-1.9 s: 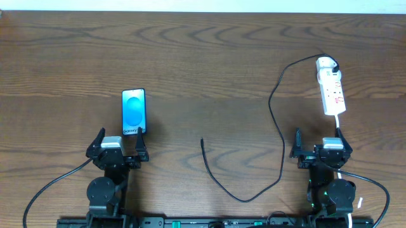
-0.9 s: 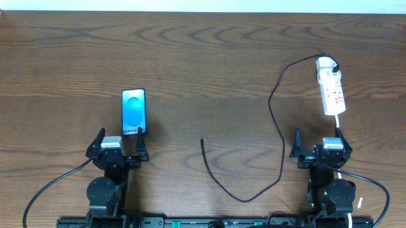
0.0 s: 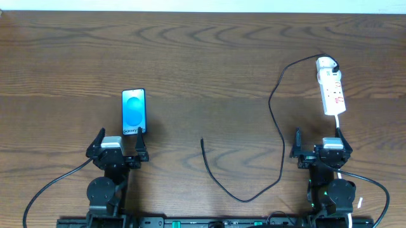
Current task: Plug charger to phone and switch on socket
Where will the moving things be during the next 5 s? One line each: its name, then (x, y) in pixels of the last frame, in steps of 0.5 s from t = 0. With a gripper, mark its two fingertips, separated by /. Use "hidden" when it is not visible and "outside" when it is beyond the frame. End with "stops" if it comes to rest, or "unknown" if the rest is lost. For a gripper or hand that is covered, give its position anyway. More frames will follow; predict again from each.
robot's left gripper: (105, 130)/(139, 129) (105, 130)/(139, 129) (105, 130)/(139, 129) (106, 131)/(139, 130) (103, 120)/(138, 121) (99, 101)/(136, 103) (99, 91)/(136, 93) (102, 82)/(138, 82) (109, 86)/(141, 84) (102, 97)/(133, 91) (104, 96)/(130, 91)

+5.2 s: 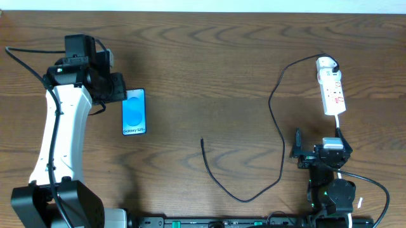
robot's left gripper: (109, 94)/(126, 91) (106, 98)/(137, 93) (110, 101)/(141, 98) (115, 106)/(144, 103) (119, 111)/(147, 108) stops

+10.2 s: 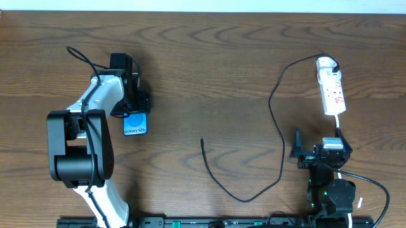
blue-screen smartphone: (135, 112) (135, 112) (135, 112) (135, 112) (133, 109) (137, 105) (151, 98) (170, 89) (182, 78) (185, 71) (185, 70)
robot's left gripper: (125, 112)/(145, 110) (125, 112)/(145, 110) (125, 112)/(145, 110) (125, 112)/(145, 110) (123, 111)/(144, 109) (122, 103)/(143, 101) (148, 103)/(165, 98) (165, 98)/(177, 85) (180, 84)/(183, 65) (184, 76)/(184, 54) (184, 76)/(183, 52)

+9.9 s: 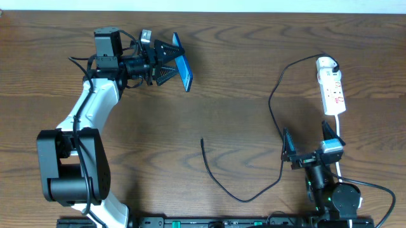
blue-screen smartphone: (183, 62) (181, 59) (180, 54) (187, 50) (200, 50) (202, 51) (205, 51) (209, 50) (214, 49) (219, 49) (224, 51)
robot's left gripper: (179, 67)/(183, 51) (177, 64)/(181, 48) (176, 59)/(179, 43) (181, 55)/(184, 37) (197, 58)/(202, 40) (197, 57)/(202, 39) (199, 58)/(204, 39) (203, 54)/(207, 35) (205, 51)/(209, 33) (214, 55)/(219, 37) (219, 57)/(224, 39)
robot's right gripper: (285, 129)/(321, 122) (294, 123)/(334, 113) (273, 99)/(305, 84) (257, 85)/(276, 73) (251, 89)/(269, 77) (231, 99)/(250, 82) (231, 94)/(252, 73) (224, 86)/(249, 67) (225, 80)/(251, 65) stops

